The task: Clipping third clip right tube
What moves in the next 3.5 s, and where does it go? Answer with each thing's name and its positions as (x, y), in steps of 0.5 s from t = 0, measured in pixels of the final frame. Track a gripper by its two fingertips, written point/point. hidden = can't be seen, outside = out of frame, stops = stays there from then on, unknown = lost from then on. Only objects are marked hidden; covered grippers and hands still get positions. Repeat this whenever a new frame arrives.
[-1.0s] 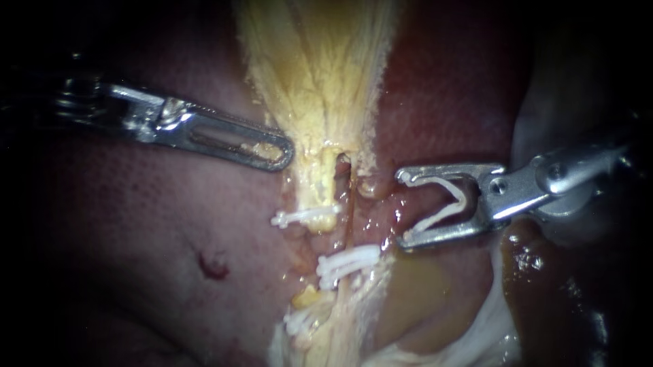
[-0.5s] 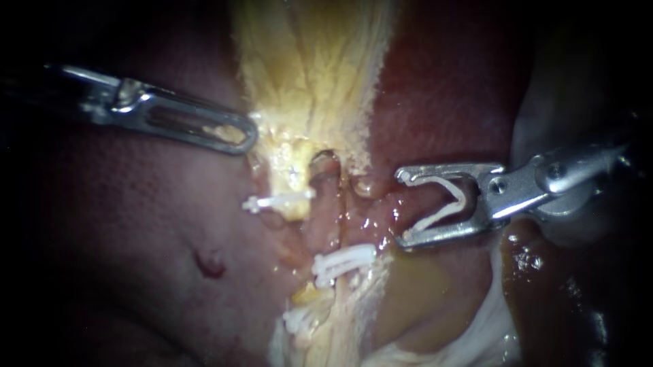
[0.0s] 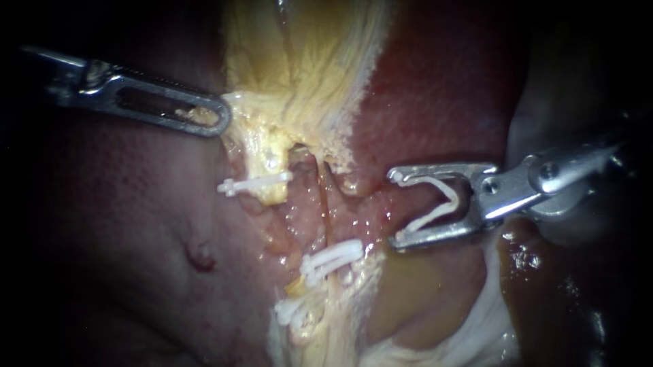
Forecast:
white surgical clip: (426, 204) (381, 209) (356, 200) (339, 195) (333, 201) (337, 212) (334, 205) (331, 199)
right gripper: (389, 175)/(391, 243) (346, 187)/(345, 248) (323, 177)/(322, 232) (305, 173)/(305, 226) (297, 181)/(300, 232) (295, 192)/(304, 246) (292, 188)/(301, 235) (290, 194)/(296, 219)

